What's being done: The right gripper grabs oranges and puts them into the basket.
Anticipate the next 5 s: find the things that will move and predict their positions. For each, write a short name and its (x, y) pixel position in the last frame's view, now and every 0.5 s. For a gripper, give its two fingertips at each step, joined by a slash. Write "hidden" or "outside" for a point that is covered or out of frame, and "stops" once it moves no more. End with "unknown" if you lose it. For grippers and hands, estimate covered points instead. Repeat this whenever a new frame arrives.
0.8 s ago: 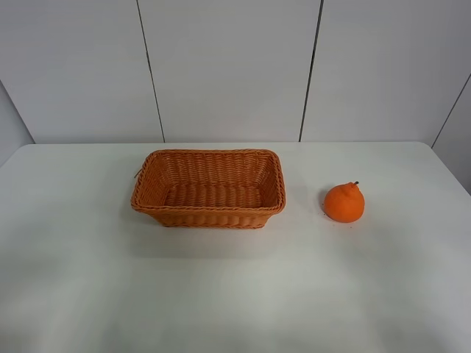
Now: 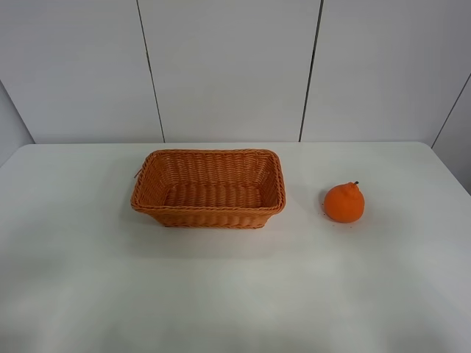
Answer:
orange with stem: (344, 202) (344, 202) (344, 202) (344, 202) (343, 202) (345, 194) (350, 160) (315, 128) (248, 158) (224, 182) (224, 186)
black robot gripper: outside (404, 164)/(470, 158) (343, 173)/(391, 168) (340, 186)/(380, 181) (336, 200)/(369, 194) (339, 199)/(362, 192) (348, 164)/(361, 154) (315, 132)/(326, 122) (248, 161)/(255, 151) (216, 184)/(238, 169) (241, 167)/(279, 151)

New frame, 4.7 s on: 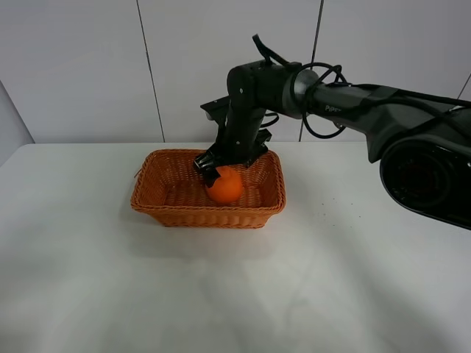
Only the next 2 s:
black robot gripper: (210, 186)/(245, 167) (266, 152)/(305, 139) (322, 117)/(366, 112) (345, 114)/(391, 111) (388, 145)/(449, 141)

